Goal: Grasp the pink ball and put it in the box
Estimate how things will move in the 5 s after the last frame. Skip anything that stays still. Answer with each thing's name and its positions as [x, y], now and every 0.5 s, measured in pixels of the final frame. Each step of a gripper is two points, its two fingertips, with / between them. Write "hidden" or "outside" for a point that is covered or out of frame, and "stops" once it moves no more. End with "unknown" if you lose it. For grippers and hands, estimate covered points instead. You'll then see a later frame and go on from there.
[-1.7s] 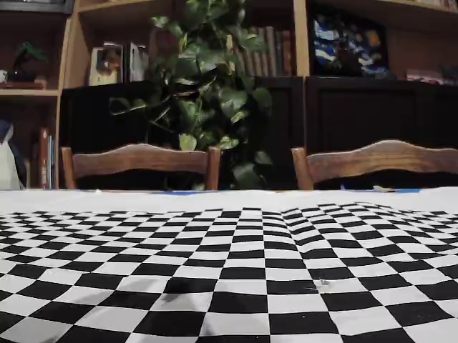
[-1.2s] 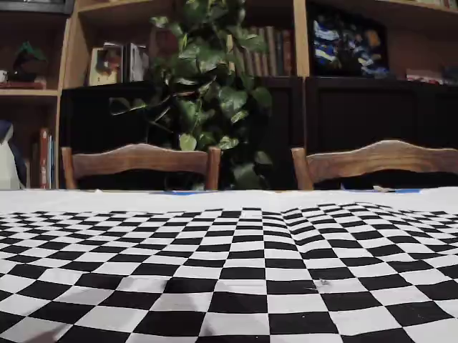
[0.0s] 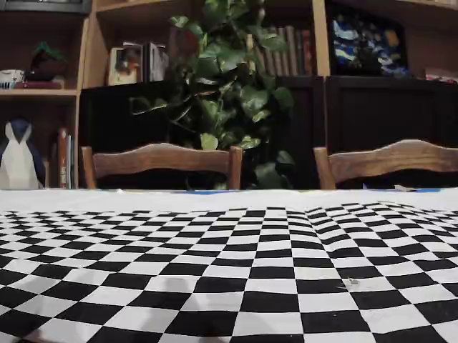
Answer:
pink ball: hidden hidden [63, 251] [127, 250] [171, 250] [201, 250] [213, 250] [215, 250] [219, 250] stops
robot gripper: outside outside outside outside outside outside outside [147, 53]/[284, 58] [146, 82]/[284, 87] [146, 110]/[285, 117] [146, 130]/[285, 137]

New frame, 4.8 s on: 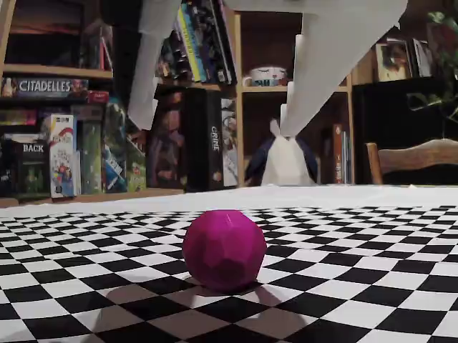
pink ball: [225, 250] [214, 250] [204, 250] [197, 250] [196, 250] [196, 250] [196, 250] [198, 250] [202, 250] [207, 250] [208, 250]
robot gripper: [145, 127]/[286, 134] [147, 134]/[285, 140] [148, 140]/[284, 146] [149, 152]/[284, 158] [150, 172]/[285, 178] [152, 183]/[284, 189] [155, 188]/[283, 194] [157, 196]/[283, 202] [157, 207]/[282, 213] [158, 217]/[282, 224] [159, 226]/[282, 232]

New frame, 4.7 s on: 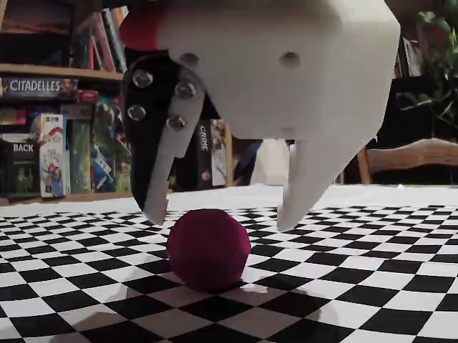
pink ball: [208, 250] [208, 250] [208, 250] [208, 250] [208, 250] [218, 240] [227, 231] [236, 221] [235, 174] [234, 128] [233, 81]
robot gripper: [158, 222]/[282, 228] [160, 228]/[282, 235] [161, 235]/[281, 241] [162, 240]/[281, 246] [162, 246]/[281, 252] [173, 235]/[281, 240] [183, 224]/[281, 229] [194, 213]/[281, 217] [192, 167]/[280, 171] [189, 121]/[280, 125] [187, 76]/[280, 79]

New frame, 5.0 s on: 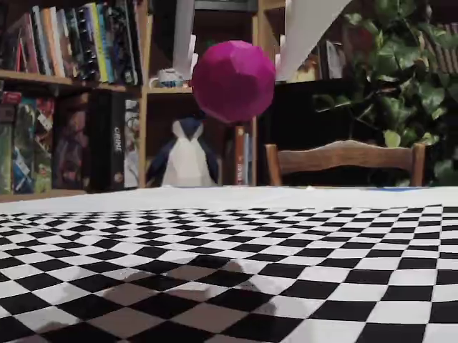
pink ball: [233, 81] [233, 69] [233, 48] [233, 23] [232, 8] [231, 2] [232, 0] [232, 1] [232, 2] [232, 13] [233, 36]
robot gripper: [187, 76]/[280, 79] [186, 63]/[280, 66] [187, 44]/[281, 46] [188, 19]/[281, 21] [185, 6]/[280, 7] [184, 0]/[280, 1] [184, 0]/[280, 0] [184, 0]/[281, 0] [183, 0]/[281, 0] [183, 10]/[282, 10] [184, 31]/[282, 32]

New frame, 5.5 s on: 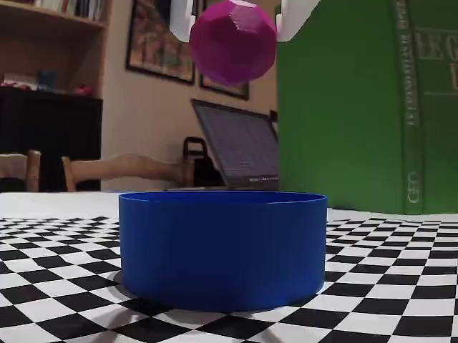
pink ball: [233, 43] [234, 60] [234, 79] [234, 100] [235, 121] [235, 126] [235, 126] [235, 128] [235, 128] hidden hidden
robot gripper: [185, 39]/[281, 39] [188, 57]/[280, 57] [190, 76]/[279, 76] [192, 97]/[278, 97] [194, 118]/[277, 118] [195, 122]/[276, 123] [196, 123]/[276, 123] [196, 124]/[276, 125] [196, 124]/[276, 125] [182, 104]/[274, 111] [165, 79]/[272, 92]

